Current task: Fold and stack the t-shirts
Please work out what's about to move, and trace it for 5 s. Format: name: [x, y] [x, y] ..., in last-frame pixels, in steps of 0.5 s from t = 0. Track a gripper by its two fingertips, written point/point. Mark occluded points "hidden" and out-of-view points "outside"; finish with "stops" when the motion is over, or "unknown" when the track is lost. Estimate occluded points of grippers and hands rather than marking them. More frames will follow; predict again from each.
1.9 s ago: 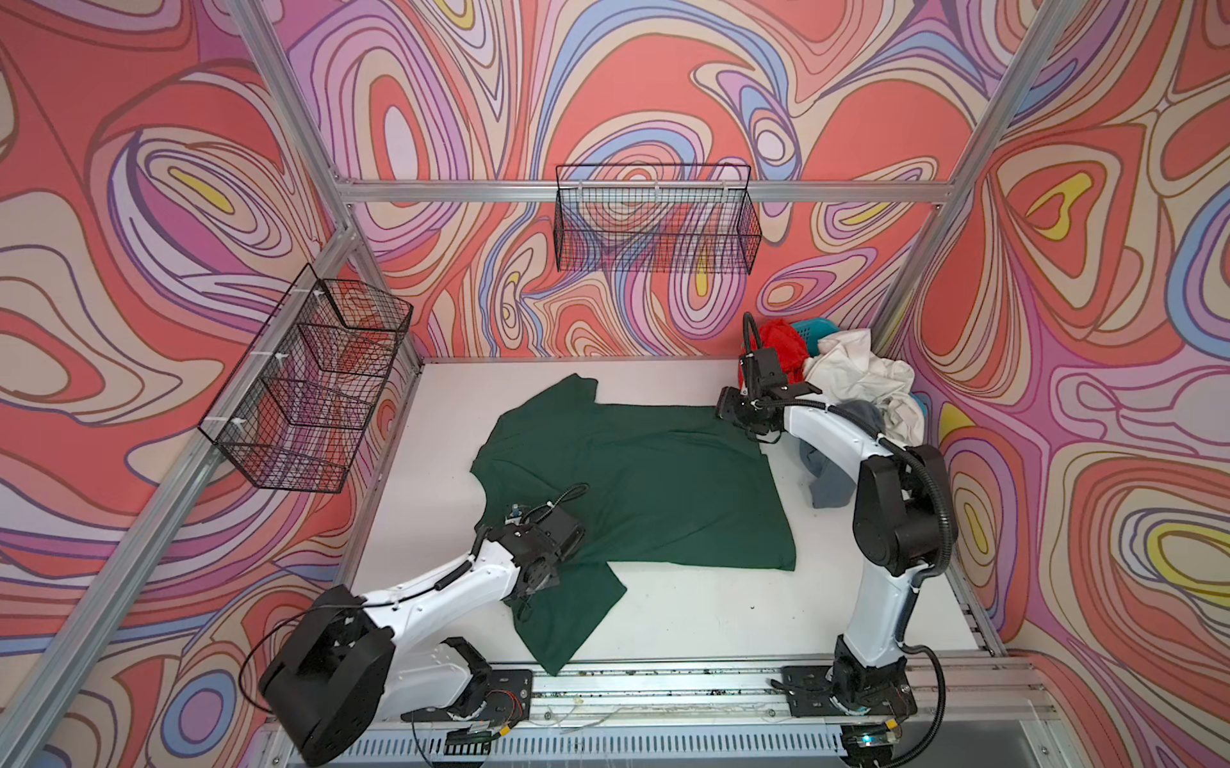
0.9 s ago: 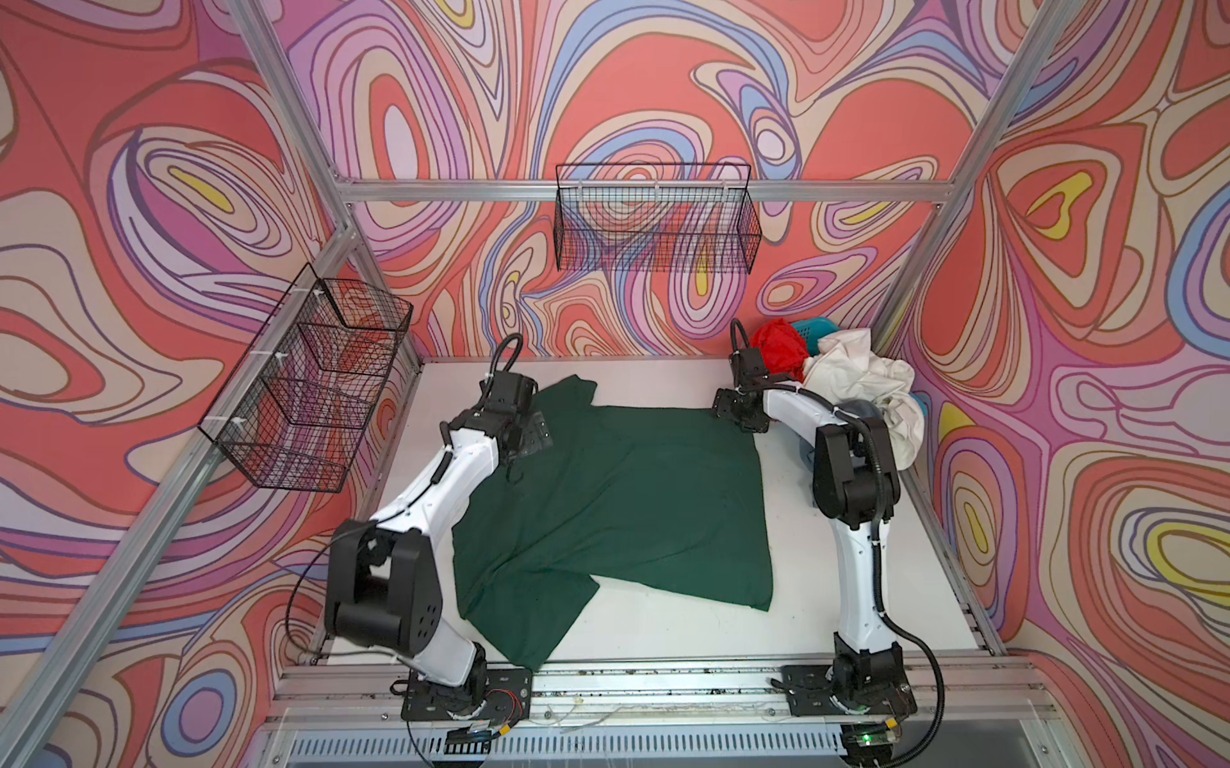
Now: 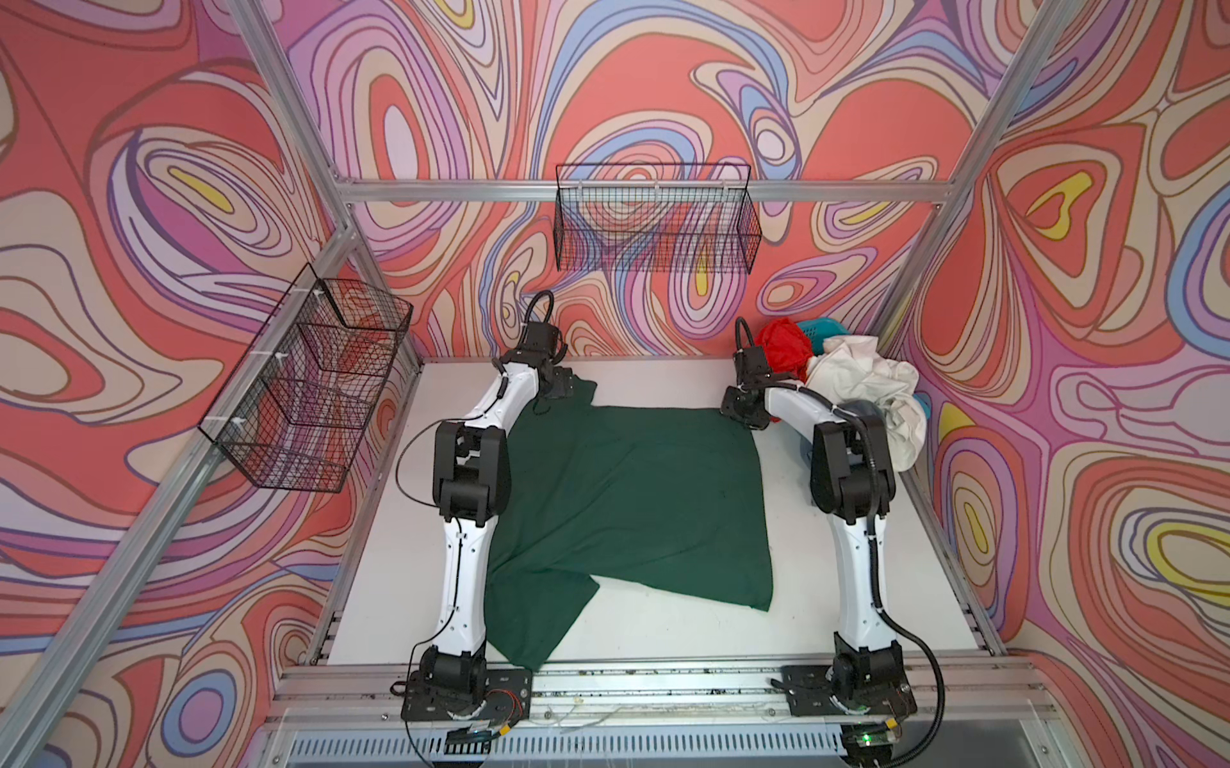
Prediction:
robot's left gripper: [525, 392]/[564, 388] [532, 396]/[567, 396] [550, 401]/[560, 401] [525, 397]/[543, 396] [500, 418]/[532, 414] [514, 415]/[521, 415] [517, 415]/[517, 415] [509, 403]/[509, 403] [485, 404]/[515, 396] [486, 424]/[519, 413] [487, 421]/[522, 413]
robot's right gripper: [727, 411]/[746, 417] [721, 408]/[736, 414] [721, 413]/[723, 414] stops

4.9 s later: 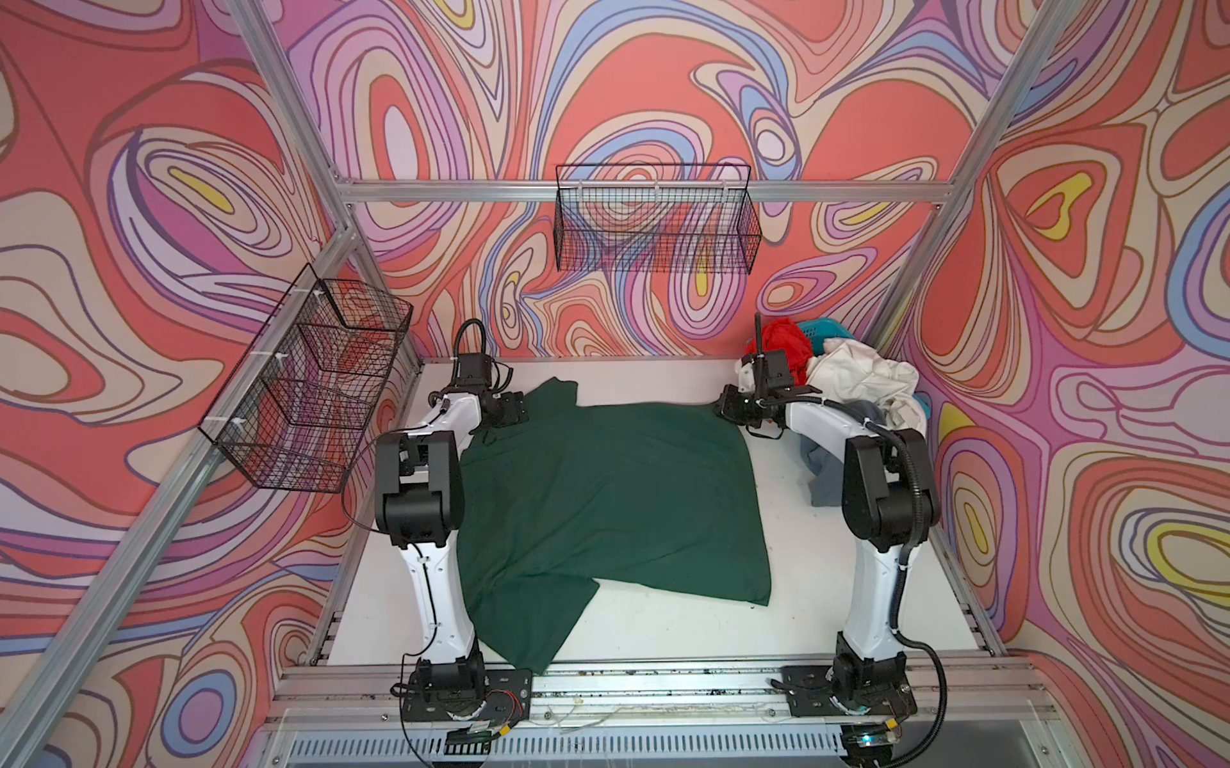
robot's left gripper: [490, 420]/[524, 412] [478, 423]/[516, 419] [481, 431]/[516, 430] [497, 431]/[511, 431] [509, 432]/[509, 432] [508, 418]/[508, 418] [525, 456]/[525, 456] [504, 474]/[531, 464] [510, 425]/[546, 417] [526, 435]/[556, 431] [551, 427]/[551, 427]
robot's right gripper: [716, 409]/[716, 409] [716, 415]/[716, 415] [717, 418]/[717, 418] [717, 417]/[717, 417] [716, 415]/[716, 415] [714, 401]/[714, 401] [718, 413]/[718, 413] [726, 472]/[726, 472] [732, 472]/[732, 472] [730, 470]/[730, 470] [726, 459]/[726, 459]

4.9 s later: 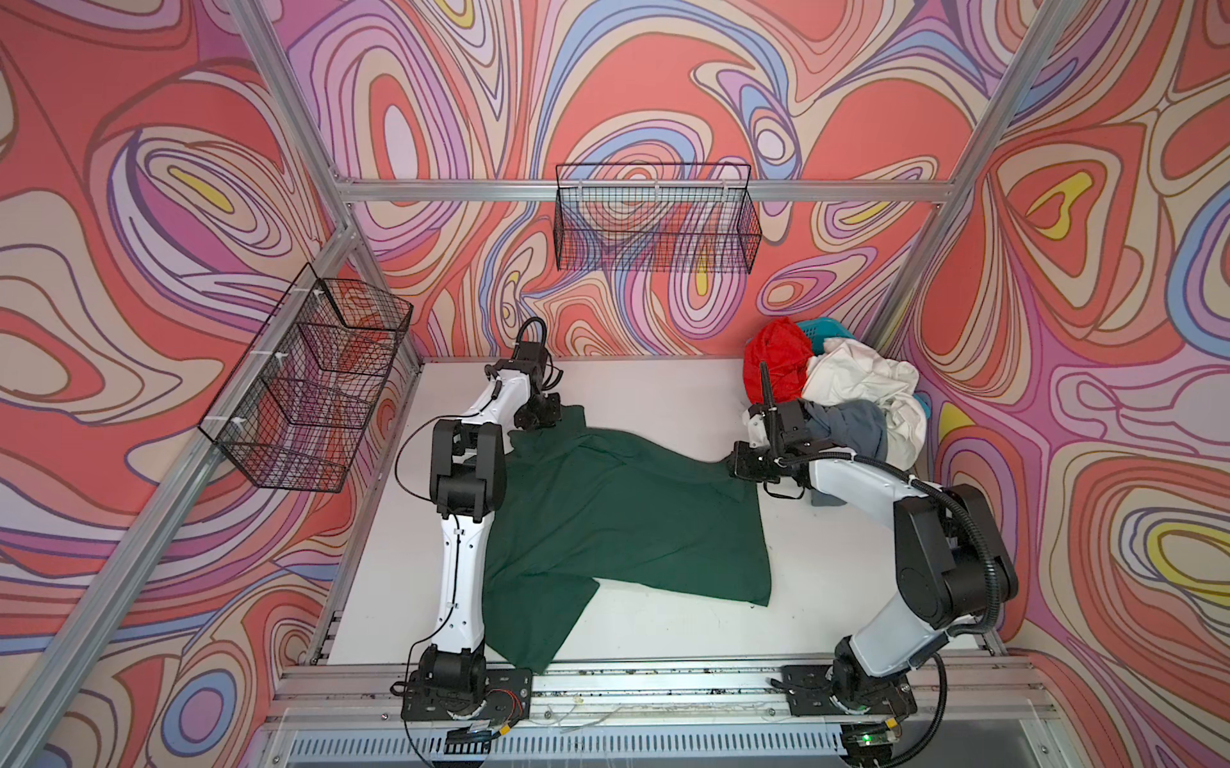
dark green t-shirt: [598, 524] [602, 509] [606, 493] [605, 492] [601, 505] [598, 514] stops
robot's left gripper: [547, 427]/[554, 426] [547, 412]/[547, 412] [531, 376]/[531, 376] [529, 380]/[529, 380] [530, 411]/[530, 411] [526, 431]/[541, 432] [475, 444]/[500, 431] [486, 466]/[502, 452] [484, 449]/[497, 438] [496, 446]/[496, 446] [485, 423]/[485, 423]
robot's right gripper: [727, 466]/[727, 466] [718, 417]/[718, 417] [718, 374]/[718, 374] [721, 395]/[721, 395] [725, 410]/[725, 410] [729, 435]/[729, 435] [728, 441]/[728, 441] stops

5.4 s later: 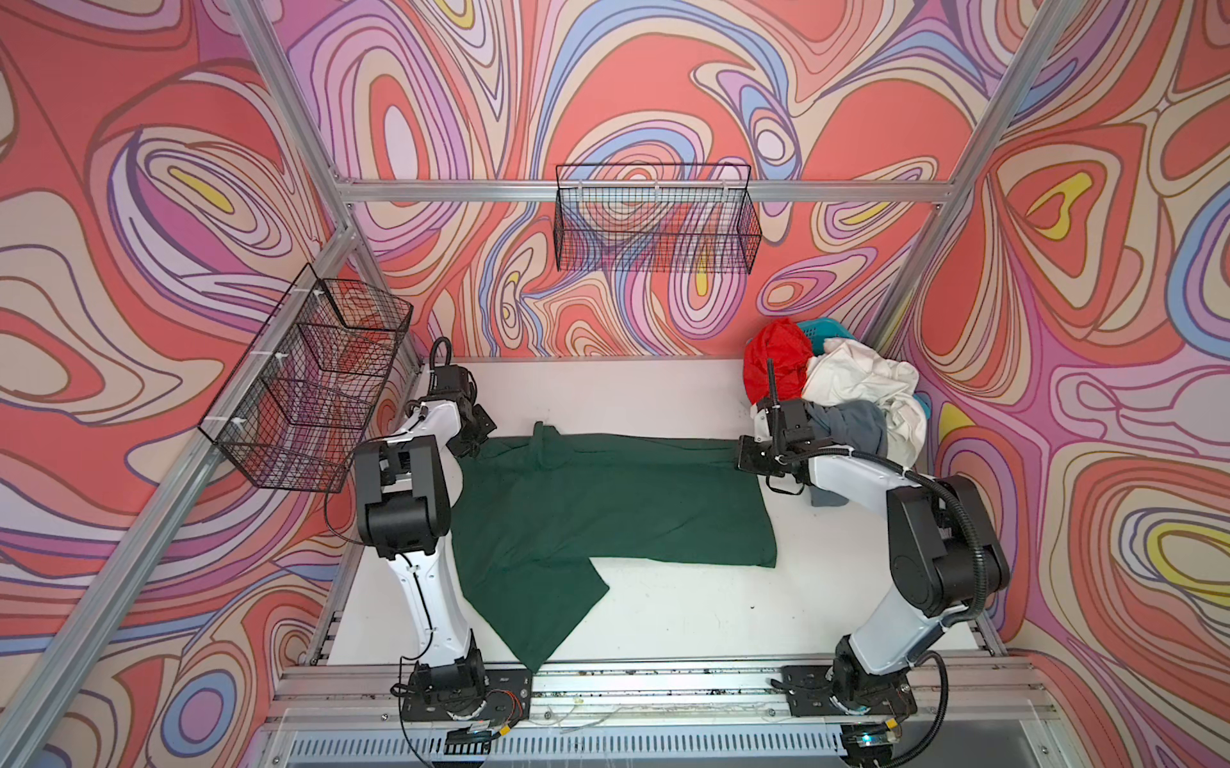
robot's left gripper: [479, 439]/[479, 439] [471, 440]/[482, 432] [519, 426]/[538, 417] [539, 430]/[539, 430] [528, 486]/[544, 484] [504, 480]/[534, 467] [522, 487]/[539, 479] [525, 486]/[540, 480] [535, 483]/[549, 480] [540, 488]/[553, 486] [543, 487]/[543, 487]

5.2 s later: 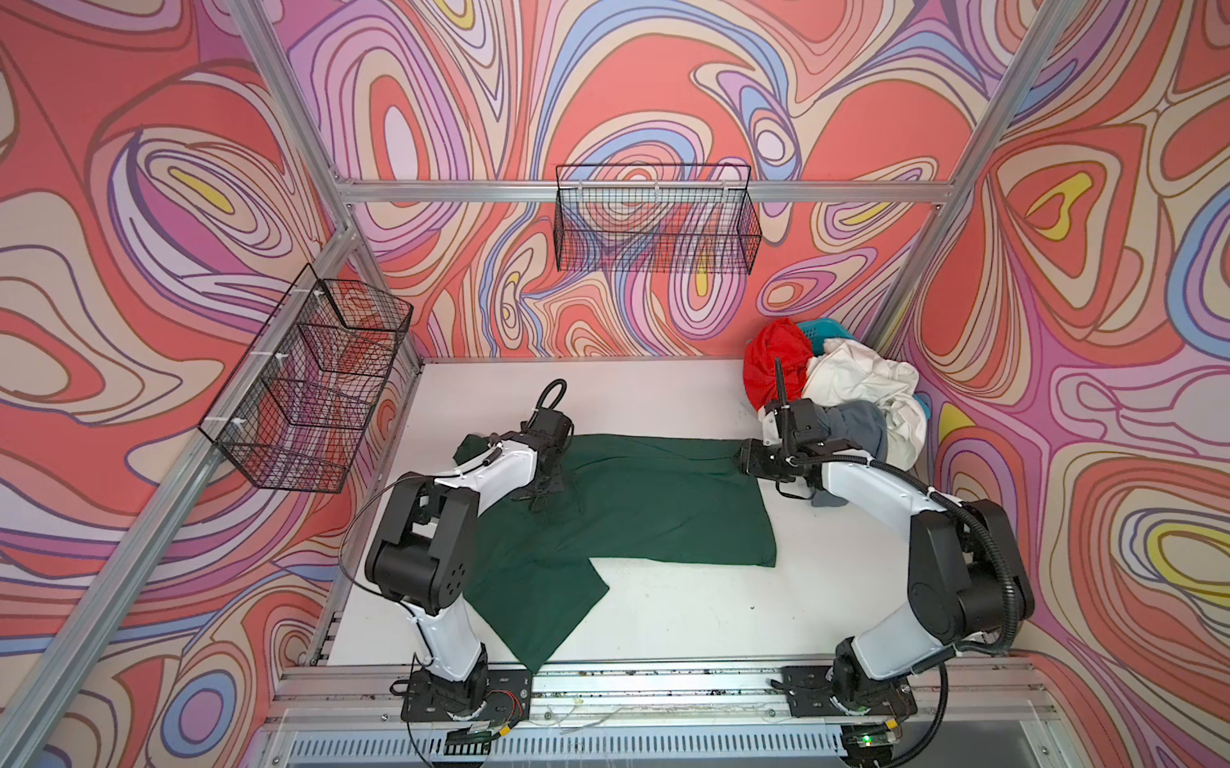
robot's left gripper: [535, 488]/[535, 488] [500, 526]/[500, 526] [479, 526]/[479, 526] [477, 532]/[477, 532] [470, 535]/[484, 526] [457, 542]/[491, 517] [479, 521]/[511, 502] [490, 481]/[524, 462] [478, 508]/[524, 486] [475, 571]/[520, 542] [498, 610]/[542, 586]
robot's right gripper: [734, 459]/[756, 464] [731, 459]/[753, 462] [735, 462]/[742, 463] [750, 470]/[750, 470] [758, 472]/[776, 478] [721, 459]/[739, 466] [707, 438]/[723, 444] [708, 410]/[727, 417] [727, 422]/[766, 437] [753, 499]/[796, 517] [762, 519]/[795, 536]

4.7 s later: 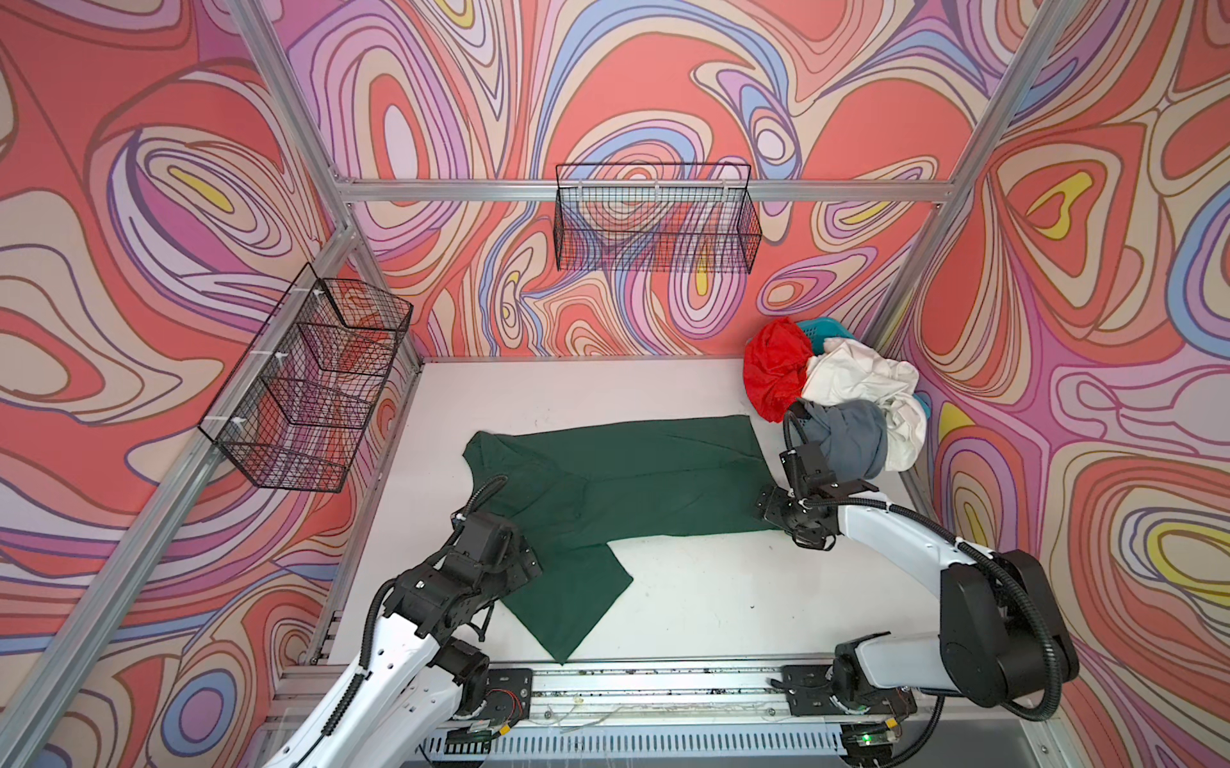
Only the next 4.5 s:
dark green t-shirt: [609, 507] [609, 507] [609, 507] [609, 507] [607, 506] [604, 501] [602, 493] [605, 483] stops
robot's left gripper: [488, 584]/[533, 558] [501, 630]/[546, 608] [509, 623]/[546, 608] [544, 595]/[550, 592] [532, 603]/[532, 603] [512, 569]/[512, 569] [517, 542]/[517, 542] [518, 516]/[518, 516] [519, 491]/[519, 491] [520, 480]/[520, 480]
robot's right gripper: [757, 512]/[797, 531] [764, 518]/[793, 534] [766, 519]/[790, 533] [769, 521]/[783, 529] [781, 523]/[781, 523] [782, 516]/[782, 516] [768, 489]/[768, 489] [761, 473]/[761, 473] [759, 463]/[759, 463] [755, 456]/[755, 456]

